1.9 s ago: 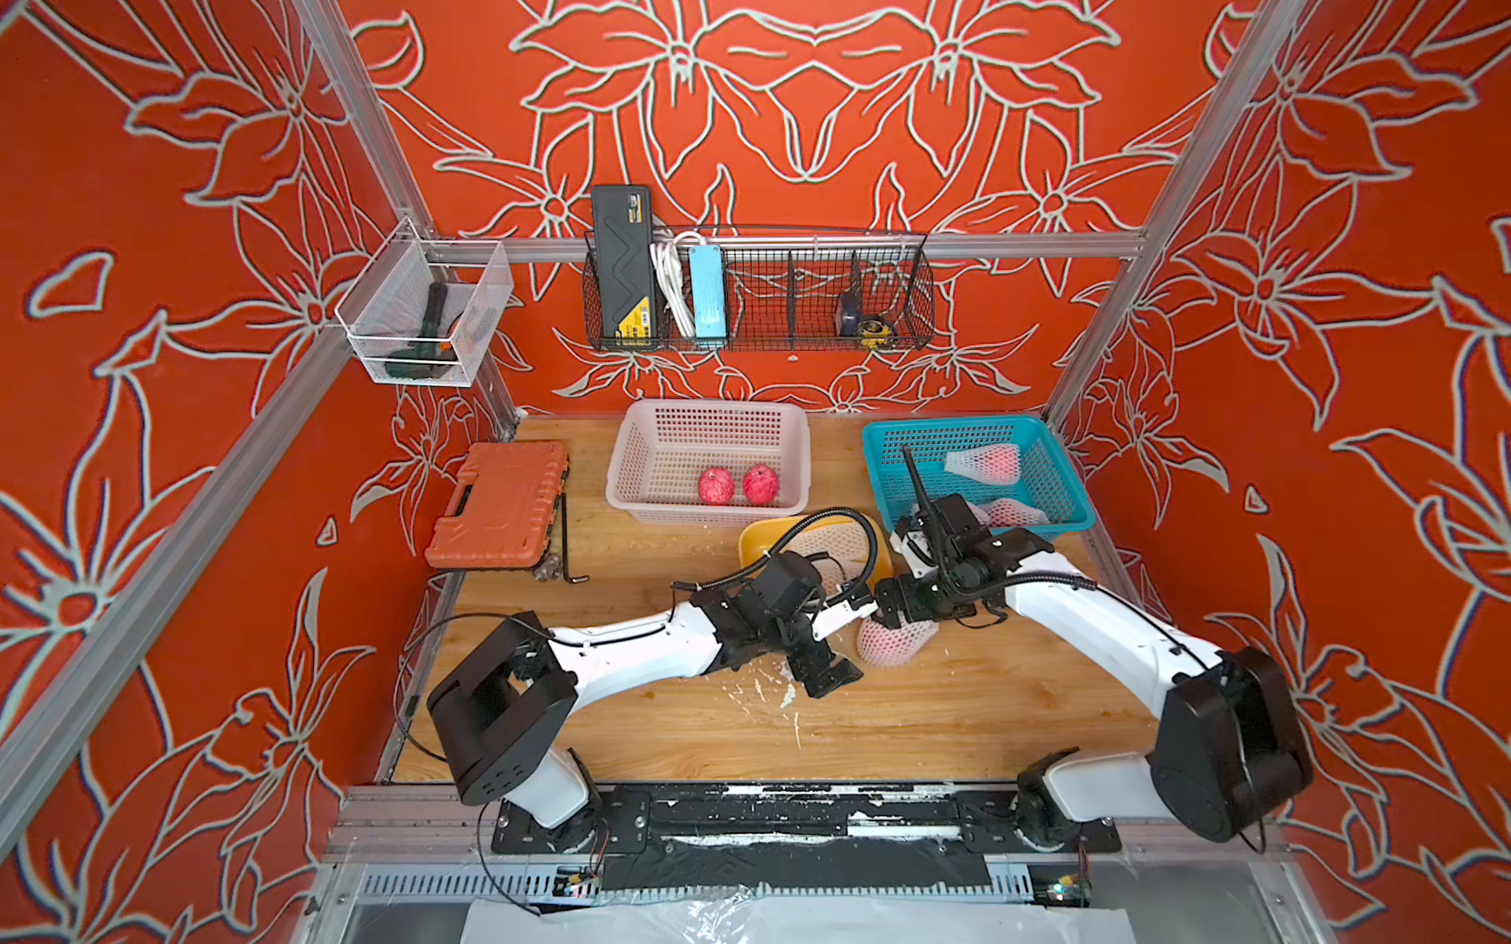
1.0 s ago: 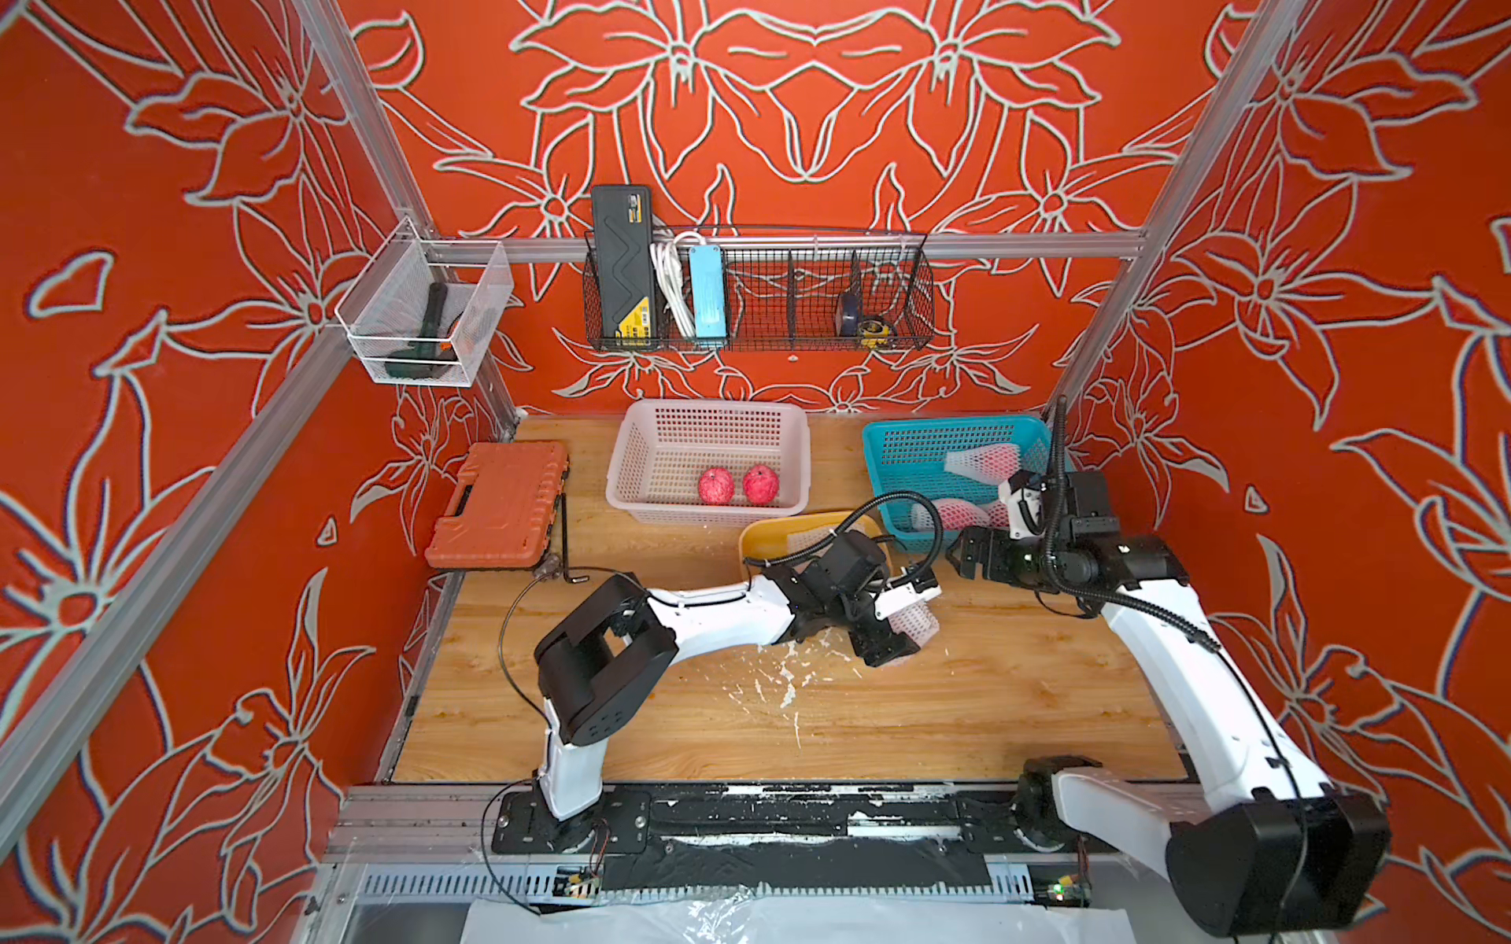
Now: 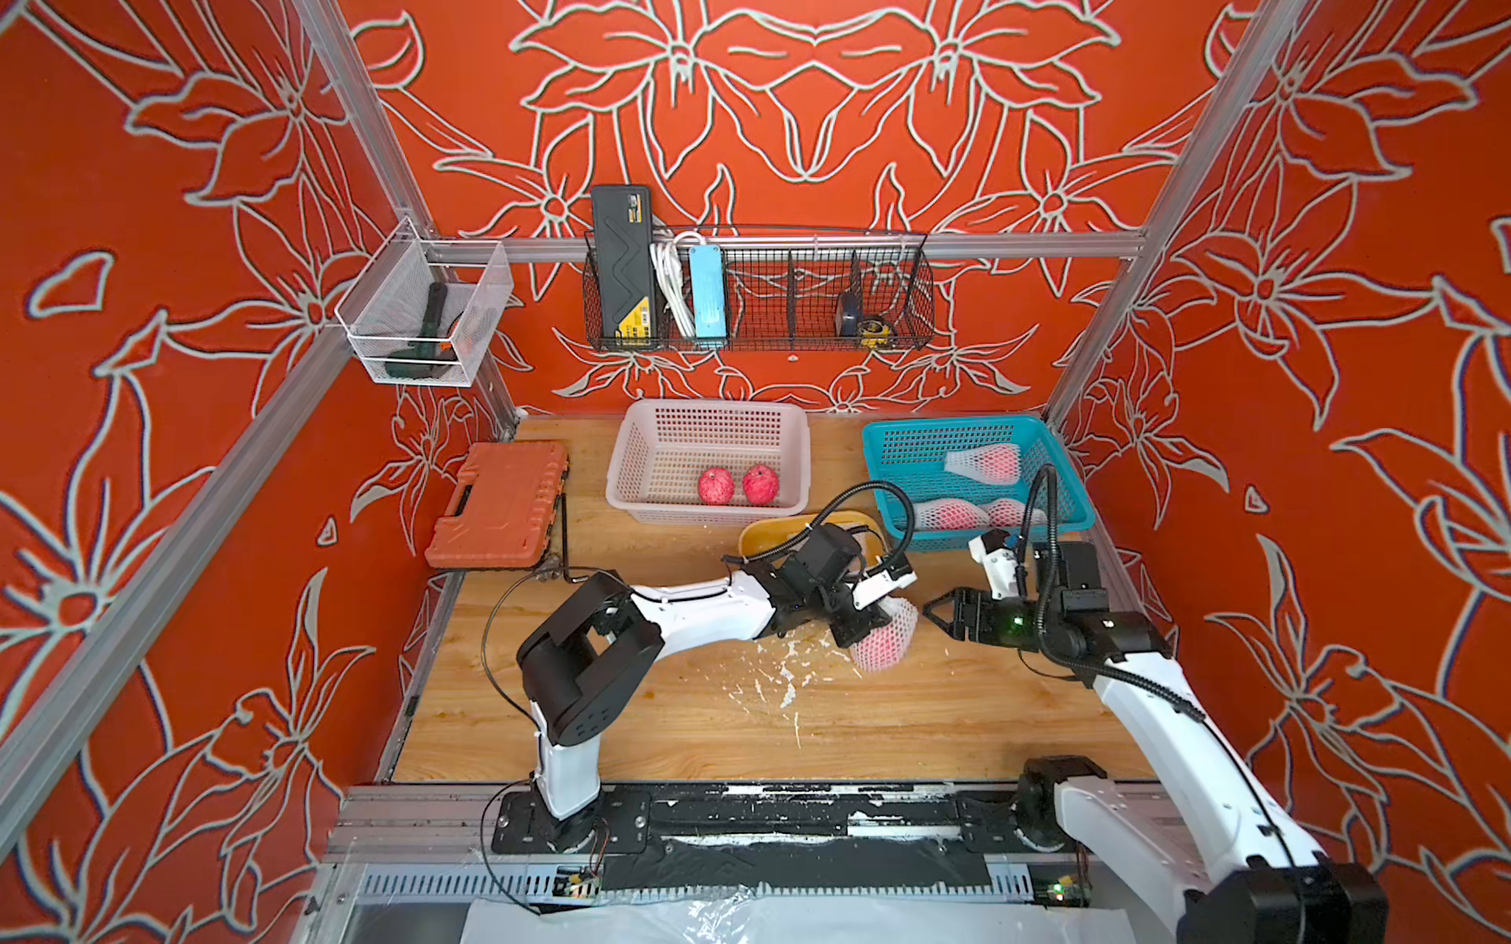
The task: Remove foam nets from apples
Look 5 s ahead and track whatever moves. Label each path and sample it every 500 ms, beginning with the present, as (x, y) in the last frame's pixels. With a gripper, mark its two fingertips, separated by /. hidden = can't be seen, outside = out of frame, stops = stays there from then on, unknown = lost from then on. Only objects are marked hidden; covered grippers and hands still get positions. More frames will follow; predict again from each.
left gripper: (878, 628)/(892, 616) (874, 621)/(885, 609) (864, 627)/(874, 615) (858, 622)/(867, 612) (857, 621)/(866, 611) (858, 624)/(867, 614) (852, 637)/(859, 627) (853, 643)/(860, 634) (857, 635)/(864, 628) (838, 604)/(846, 594) (829, 590)/(838, 581)
right gripper: (928, 621)/(923, 604) (909, 621)/(904, 609) (907, 627)/(902, 615) (891, 635)/(889, 624) (884, 628)/(882, 618) (883, 617)/(882, 608) (880, 623)/(877, 614) (876, 619)/(874, 612) (878, 614)/(876, 604) (885, 602)/(882, 595) (892, 599)/(890, 592)

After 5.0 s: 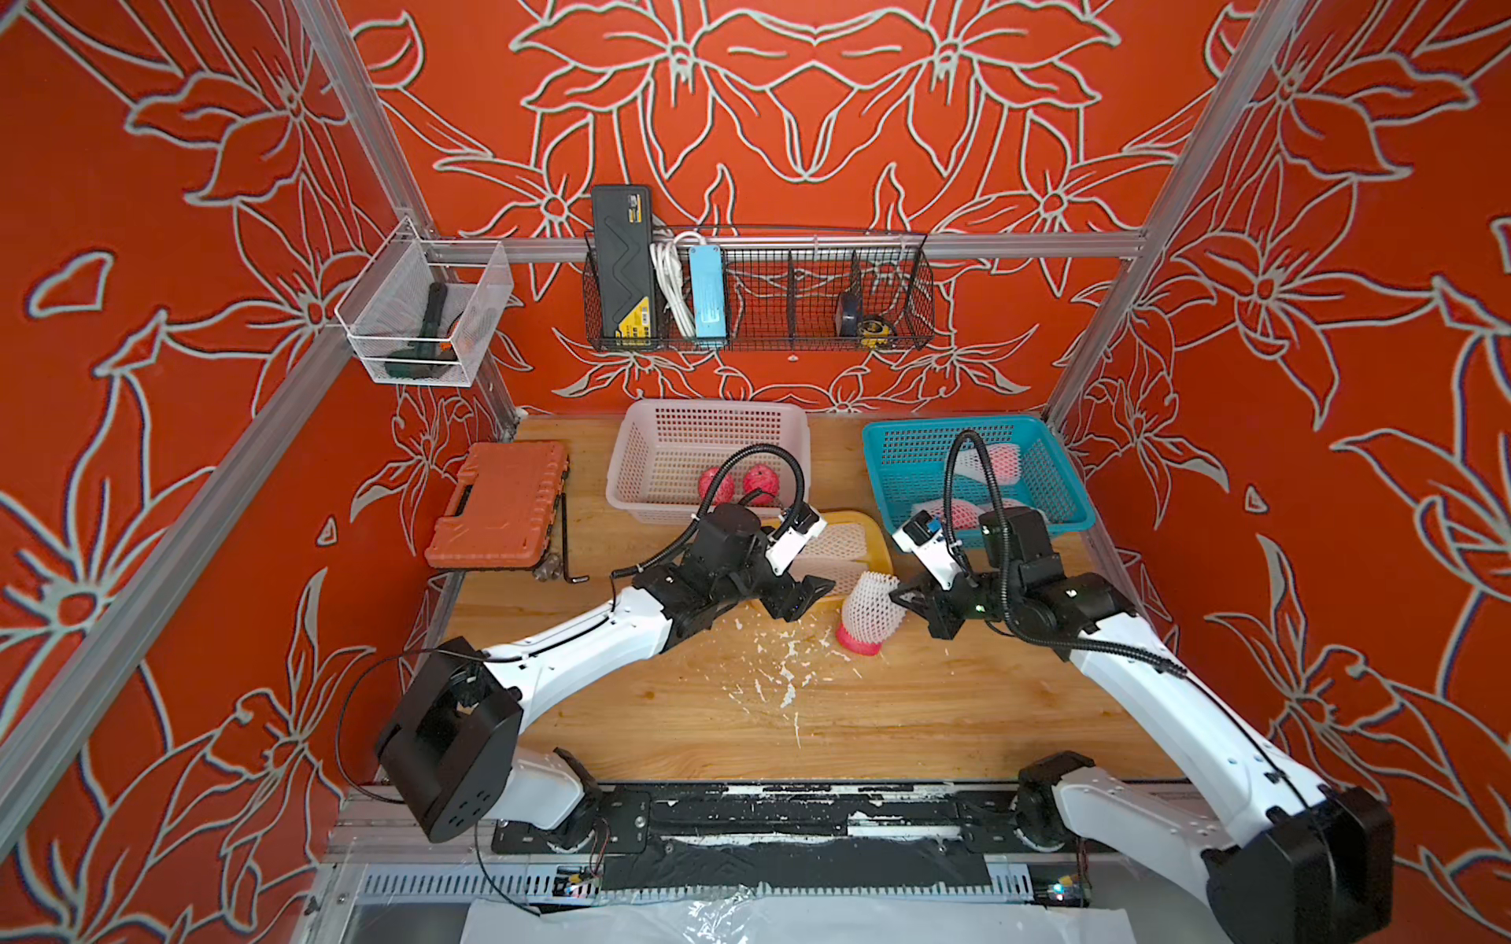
red apple: (859, 630) (859, 628) (859, 628) (859, 628) (859, 628) hidden hidden hidden (869, 625) (867, 627) (809, 558)
white foam net: (871, 609) (875, 565) (860, 548) (830, 556) (813, 563) stops
left gripper: (829, 590)/(838, 581) (802, 575)/(813, 560) (765, 557)/(777, 541) (737, 556)/(749, 538) (744, 578)/(758, 559) (784, 607)/(801, 585) (837, 636)/(853, 609) (877, 658)/(894, 626) (870, 658)/(891, 620) (867, 658)/(888, 615) (813, 589)/(828, 549)
right gripper: (892, 599)/(890, 592) (894, 559)/(893, 550) (875, 541)/(874, 532) (828, 550)/(821, 538) (818, 550)/(804, 533) (857, 553)/(840, 531) (908, 566)/(890, 539) (949, 576)/(930, 545) stops

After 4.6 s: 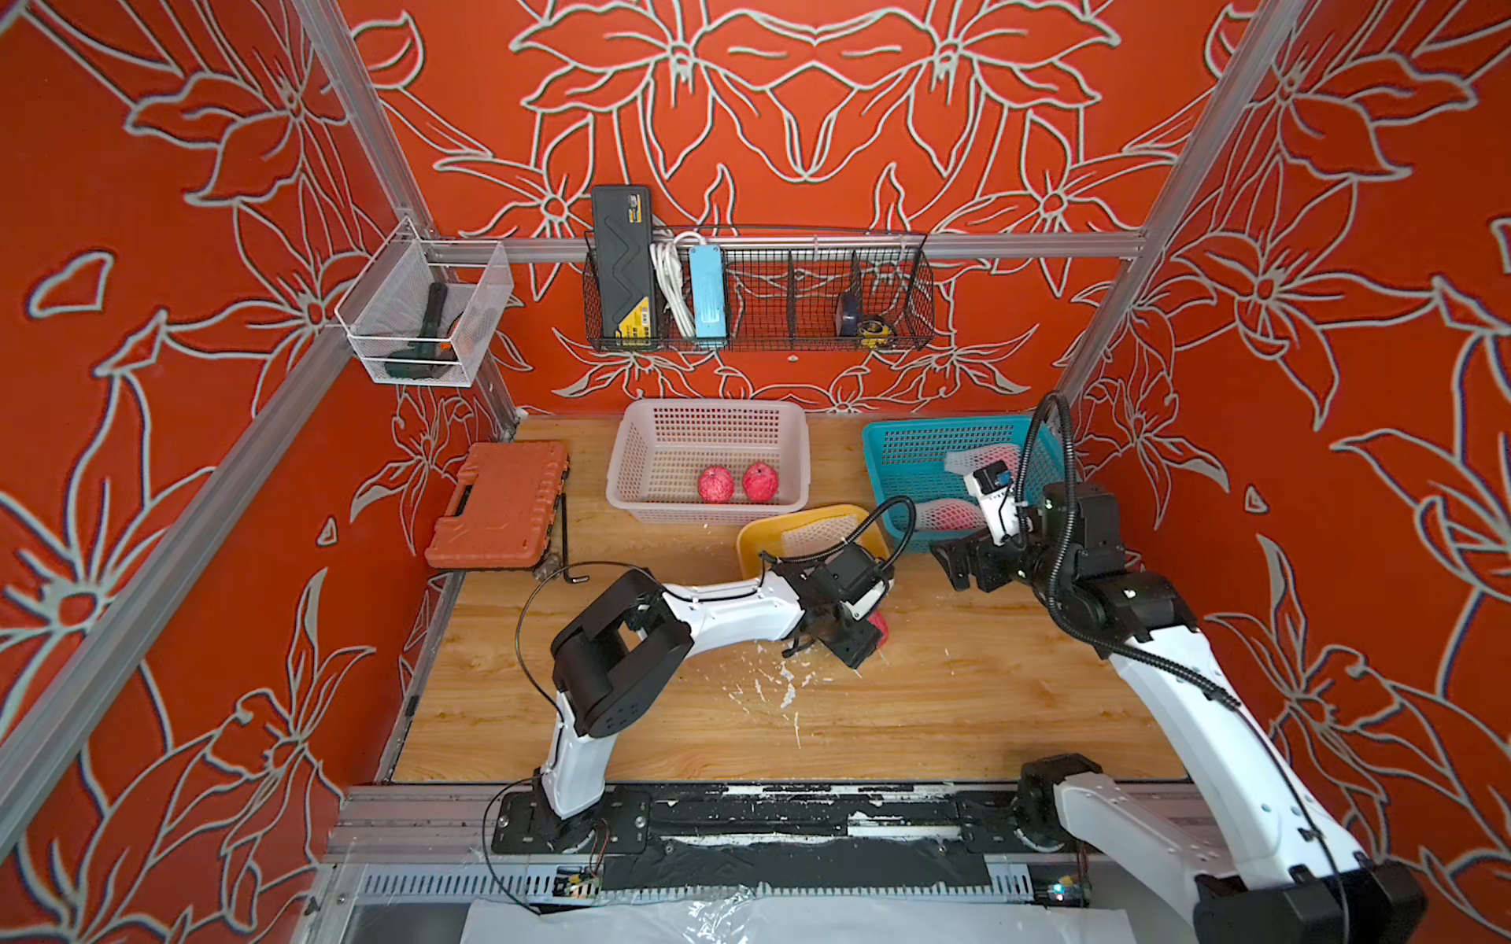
red apple: (866, 628) (788, 533) (715, 444) hidden hidden (689, 489) stops
left gripper: (866, 658)/(888, 614) (793, 563)/(806, 526) (722, 476)/(727, 445) (697, 489)/(697, 458) (701, 493)/(701, 462) (706, 498)/(705, 465) (706, 491)/(704, 458) (708, 491)/(704, 458) (710, 492)/(705, 459) (711, 492)/(708, 459) (719, 487)/(717, 456)
right gripper: (949, 578)/(928, 548) (942, 570)/(922, 539) (934, 559)/(915, 528) (934, 514)/(918, 486) (963, 489)/(946, 461) (976, 495)/(952, 469) (979, 494)/(956, 468) (985, 495)/(961, 469) (987, 494)/(965, 468) (990, 485)/(971, 459) (998, 478)/(980, 450)

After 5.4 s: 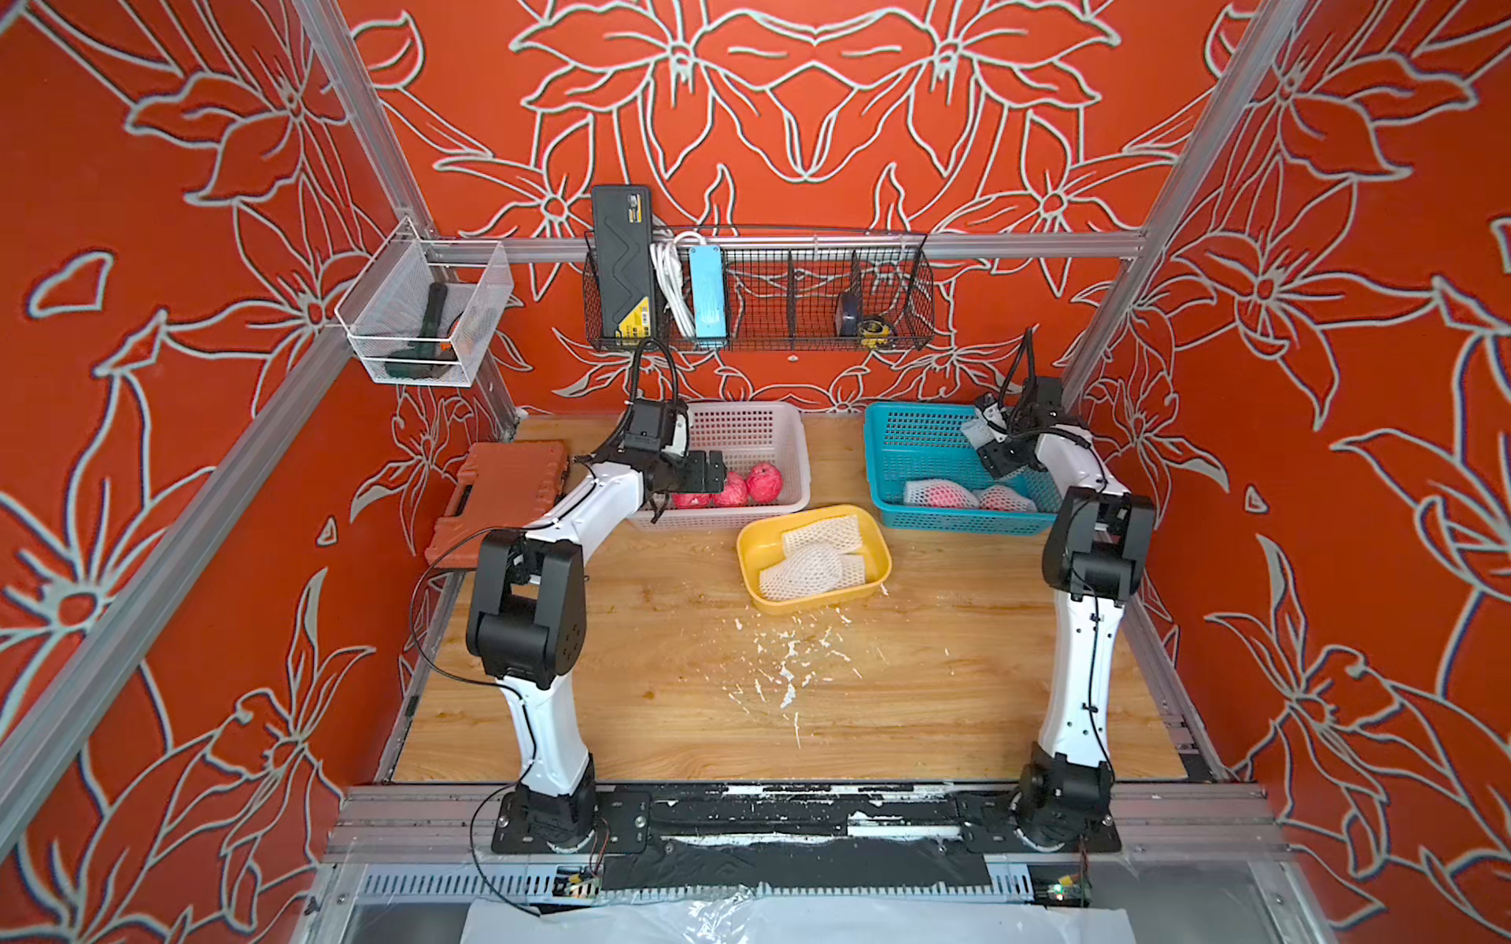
red apple: (994, 446) (981, 445) (973, 431) (944, 446) (900, 548) (855, 618) (847, 628) stops
white foam net: (987, 441) (977, 440) (970, 426) (943, 441) (900, 545) (855, 616) (847, 628) stops
left gripper: (722, 486)/(720, 455) (725, 491)/(723, 458) (732, 497)/(731, 464) (741, 514)/(745, 483) (740, 555)/(753, 524) (741, 609)/(760, 578) (755, 638)/(780, 608) (779, 669)/(807, 642) (805, 669)/(827, 647) (815, 663)/(835, 645) (825, 653)/(841, 639)
right gripper: (994, 477)/(975, 448) (979, 480)/(960, 454) (973, 471)/(953, 446) (950, 494)/(925, 465) (915, 600)/(881, 569) (876, 663)/(841, 637) (868, 679)/(833, 653) (865, 686)/(831, 658) (866, 679)/(833, 649) (870, 680)/(837, 647) (873, 660)/(844, 631)

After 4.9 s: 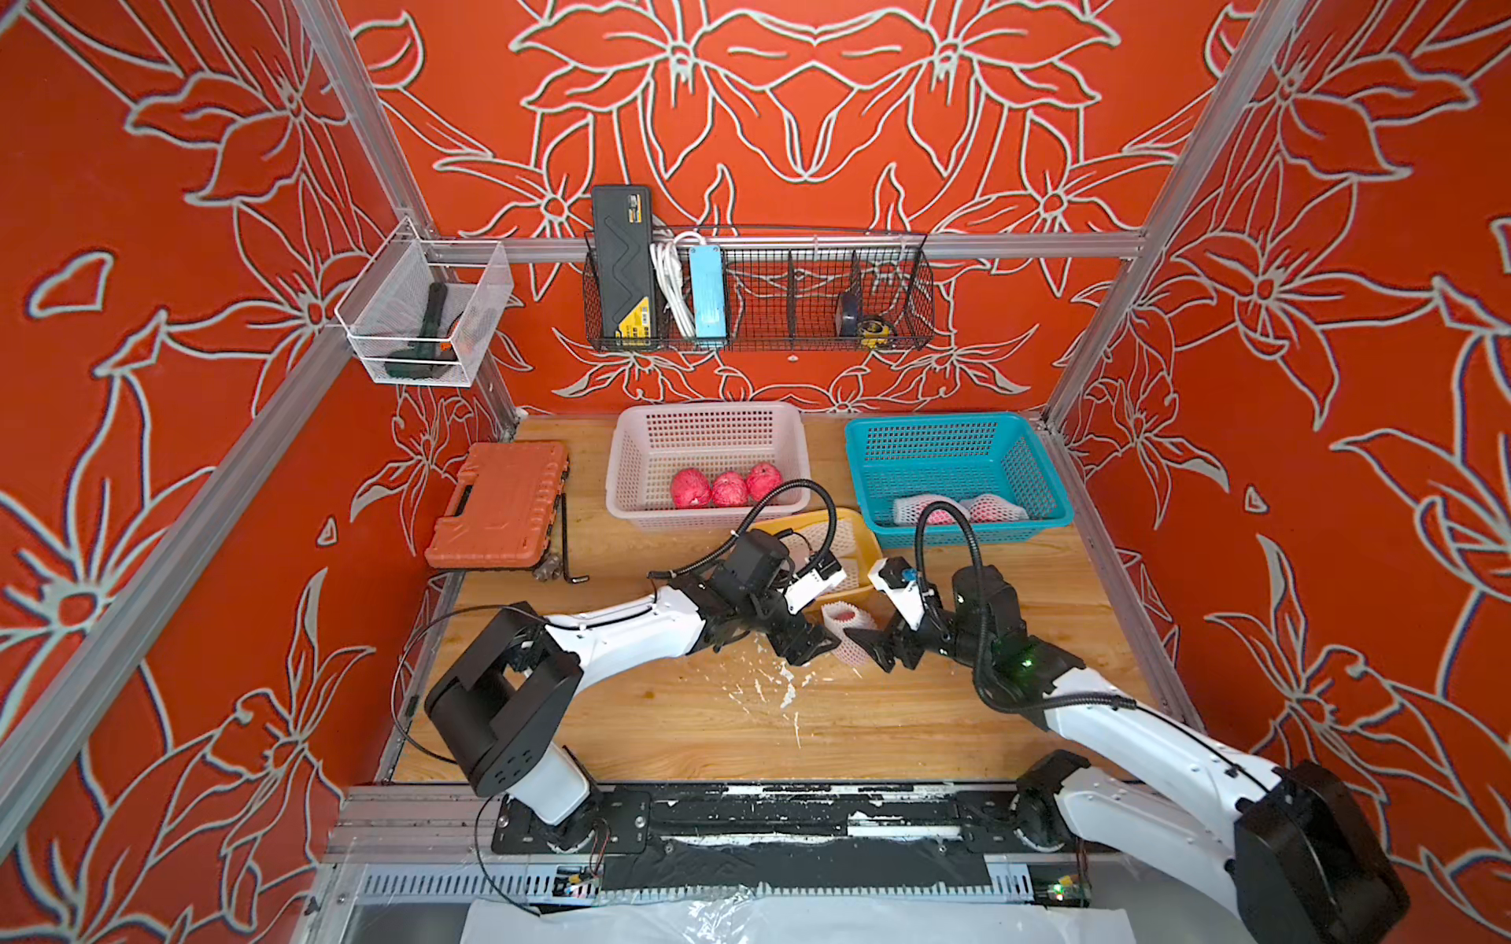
white foam net: (850, 630) (850, 632) (852, 634) (852, 631) (848, 617) (846, 610) (843, 578) (824, 546) (803, 555) stops
left gripper: (824, 654)/(841, 640) (828, 649)/(844, 638) (833, 642)/(845, 632) (835, 634)/(847, 624) (834, 634)/(846, 625) (832, 633)/(843, 624) (806, 612)/(818, 599) (766, 585)/(780, 570) (755, 578)/(770, 562) (757, 582)/(772, 565) (760, 590)/(776, 574)
right gripper: (874, 661)/(843, 630) (869, 655)/(847, 633) (860, 645)/(850, 633) (853, 631)/(848, 621) (856, 616)/(851, 607) (857, 612)/(852, 602) (861, 584)/(856, 574) (860, 565)/(853, 553) (830, 572)/(819, 559) stops

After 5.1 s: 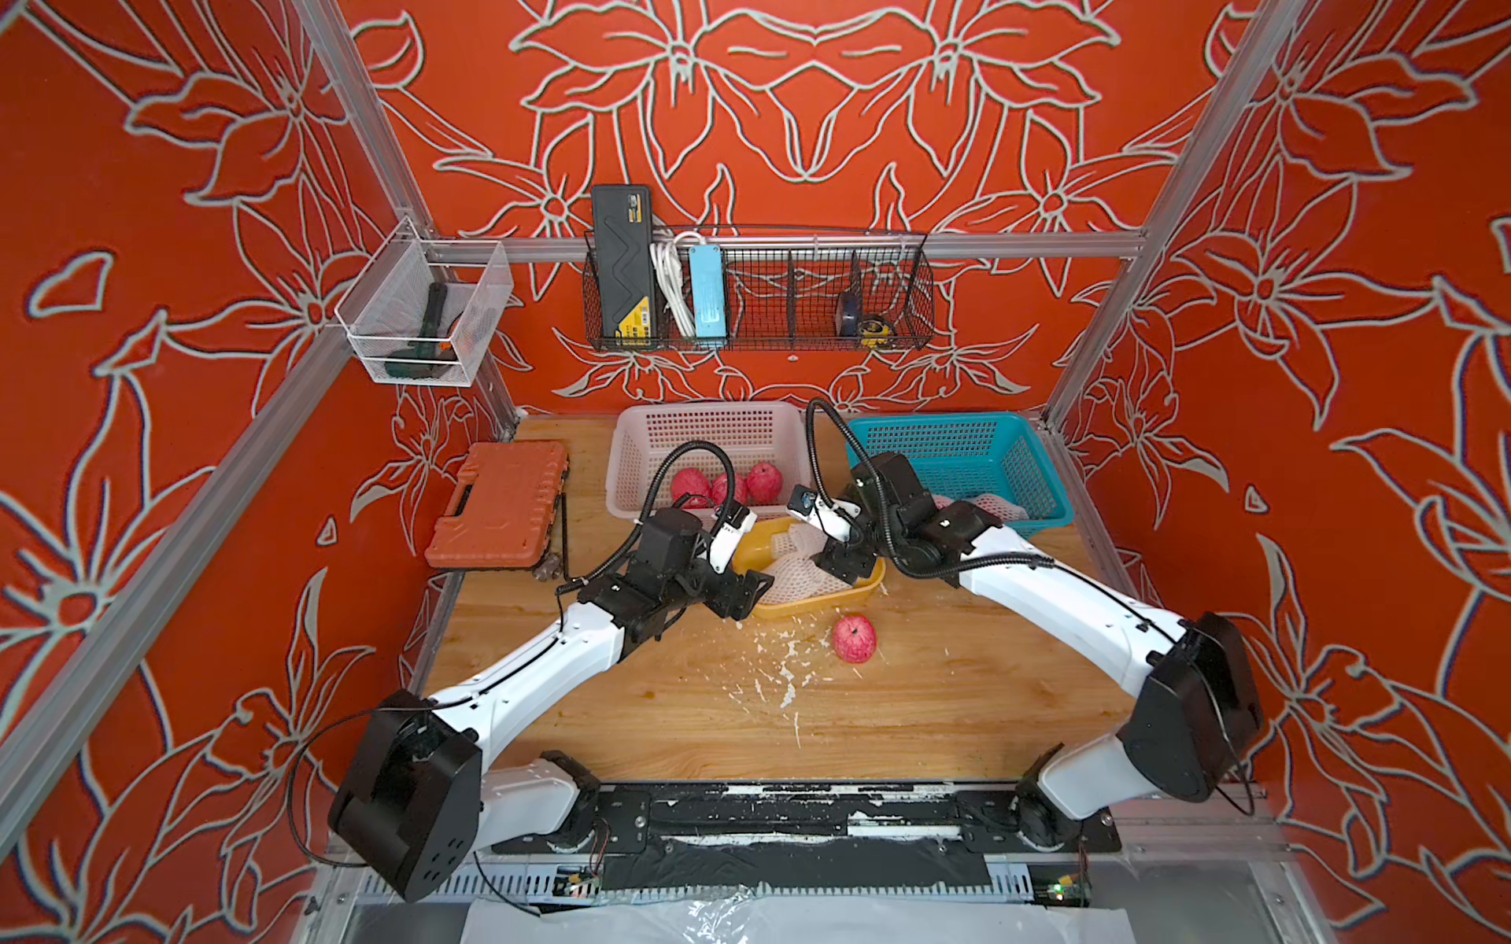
red apple: (852, 637) (854, 638) (863, 641) (872, 645) (876, 644) (875, 634) (831, 524) hidden hidden (665, 493) (666, 493)
left gripper: (760, 592)/(777, 576) (782, 636)/(803, 612) (841, 666)/(860, 633) (867, 674)/(887, 639) (880, 670)/(894, 633) (888, 661)/(896, 623) (841, 552)/(852, 519) (740, 504)/(746, 473) (682, 492)/(683, 462) (687, 504)/(687, 472) (689, 490)/(689, 457)
right gripper: (836, 578)/(812, 557) (840, 558)/(817, 533) (926, 562)/(905, 530) (961, 567)/(940, 531) (961, 572)/(940, 535) (962, 572)/(941, 535) (963, 571)/(942, 533) (955, 568)/(933, 532) (948, 564)/(927, 529) (947, 543)/(925, 510) (934, 516)/(914, 485)

